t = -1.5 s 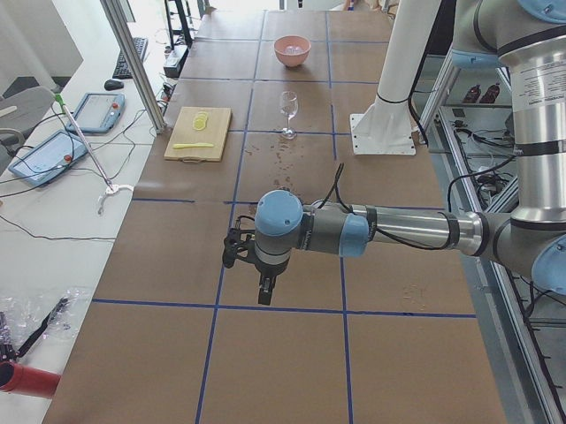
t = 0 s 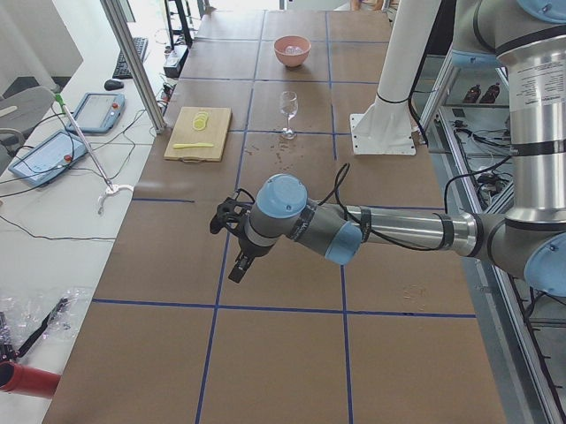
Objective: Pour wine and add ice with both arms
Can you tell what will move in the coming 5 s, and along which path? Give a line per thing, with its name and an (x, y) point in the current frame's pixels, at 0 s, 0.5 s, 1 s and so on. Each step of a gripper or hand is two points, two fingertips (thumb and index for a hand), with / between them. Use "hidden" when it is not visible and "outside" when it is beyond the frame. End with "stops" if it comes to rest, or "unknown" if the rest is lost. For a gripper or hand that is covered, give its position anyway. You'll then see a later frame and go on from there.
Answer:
robot's left gripper: (226, 266)/(245, 241) (211, 245)/(234, 223) (217, 209)/(236, 188) (231, 187)/(246, 166) (247, 186)/(257, 165) (262, 195)/(269, 174) (275, 196)/(280, 177) (278, 207)/(283, 188) (278, 214)/(283, 195) stops

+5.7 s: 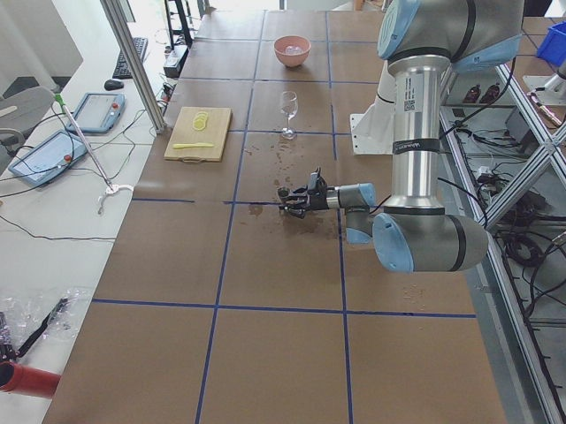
steel jigger: (283, 201) (283, 201) (283, 201) (283, 200) (282, 199) (284, 192) (291, 174) (297, 157) (296, 138) (290, 117) (285, 100)
robot's left gripper: (279, 207)/(281, 199) (280, 206)/(281, 199) (280, 206)/(281, 199) (280, 205)/(281, 198) (280, 204)/(281, 199) (279, 202)/(280, 197) (279, 194)/(281, 189) (288, 166)/(292, 163) (297, 143)/(302, 141) (289, 129)/(294, 128) (283, 110)/(288, 109)

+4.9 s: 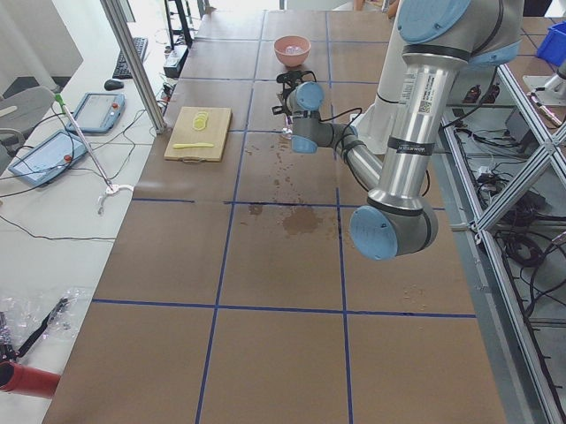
steel jigger: (285, 101) (287, 99) (288, 98) (290, 99) (292, 101) (293, 103) (294, 104) (296, 104) (298, 104) stops
robot's left gripper: (283, 112)/(288, 111) (287, 107)/(292, 105) (291, 106)/(295, 105) (293, 107)/(297, 105) (294, 108)/(298, 107) (294, 108)/(298, 107) (293, 107)/(298, 106) (294, 107)/(298, 105) (294, 106)/(298, 105) (298, 104)/(302, 104) (299, 103)/(303, 102)

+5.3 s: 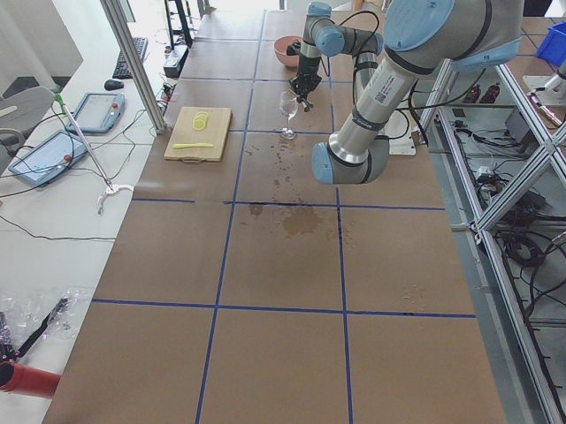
steel jigger: (302, 101) (302, 101) (302, 101) (302, 101) (302, 101) (301, 100) (300, 99) (297, 99) (292, 99) (286, 101) (277, 102)
robot's left gripper: (299, 103)/(303, 103) (299, 104)/(303, 103) (299, 104)/(303, 103) (299, 104)/(303, 103) (299, 106)/(303, 105) (299, 103)/(303, 102) (297, 102)/(301, 101) (296, 100)/(300, 100) (287, 100)/(292, 100) (283, 101)/(288, 100) (271, 102)/(275, 102)

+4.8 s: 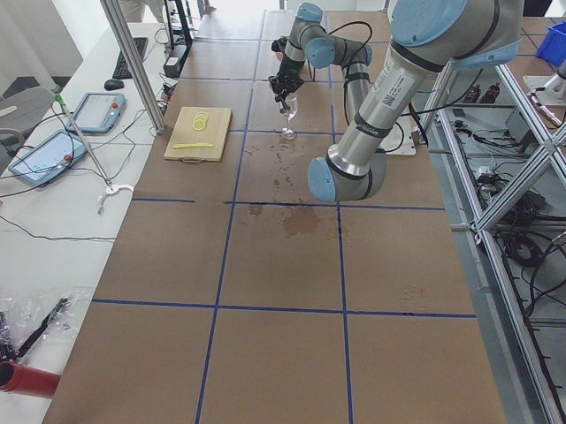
steel jigger: (282, 102) (271, 103) (262, 104) (260, 113) (259, 121) (250, 130) (240, 138) (235, 144) (229, 150) (228, 154) (236, 156)
human hand on the left: outside outside outside outside (6, 46)/(3, 51) outside outside outside outside (62, 51)/(59, 58) (59, 50)/(57, 57)
human hand on the right: outside outside outside outside (91, 4)/(97, 5) (94, 10)/(100, 11) (96, 17)/(102, 18) stops
robot's left gripper: (278, 102)/(283, 102) (264, 104)/(268, 104) (257, 106)/(262, 106) (258, 108)/(263, 108) (256, 123)/(261, 123) (249, 142)/(254, 141) (229, 140)/(233, 137) (218, 145)/(221, 145) (218, 153)/(221, 156) (219, 154)/(221, 157) (228, 160)/(232, 160)

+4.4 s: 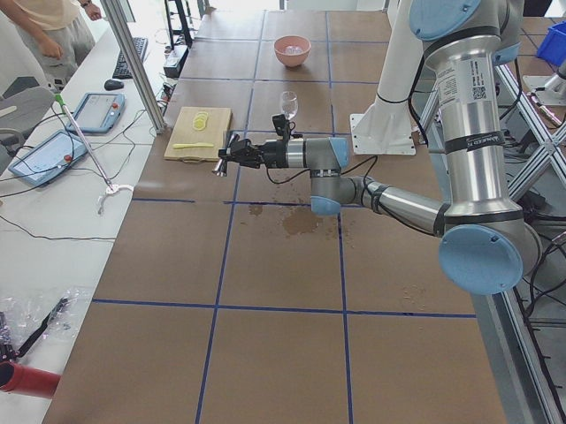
steel jigger: (225, 154) (234, 155) (243, 157) (256, 169) (270, 182) (276, 190) (281, 196) (284, 198) (287, 197) stops
human hand on the left: (63, 51)/(59, 58) (60, 50)/(57, 57) (57, 50)/(55, 57) (64, 43)/(61, 49) (73, 35)/(68, 41) (73, 37)/(68, 43) (73, 41)/(69, 47) outside outside outside (42, 59)/(38, 67)
human hand on the right: (94, 18)/(100, 18) (97, 17)/(102, 18) (99, 17)/(104, 18) (100, 13)/(104, 15) (99, 8)/(104, 10) (95, 10)/(99, 12) (88, 14)/(93, 17) (86, 17)/(91, 19) stops
robot's left gripper: (218, 154)/(221, 157) (224, 158)/(228, 159) (238, 160)/(241, 158) (249, 170)/(252, 166) (266, 187)/(269, 182) (276, 198)/(278, 194) (279, 203)/(281, 199) (281, 202)/(283, 198) (286, 202)/(287, 198) stops

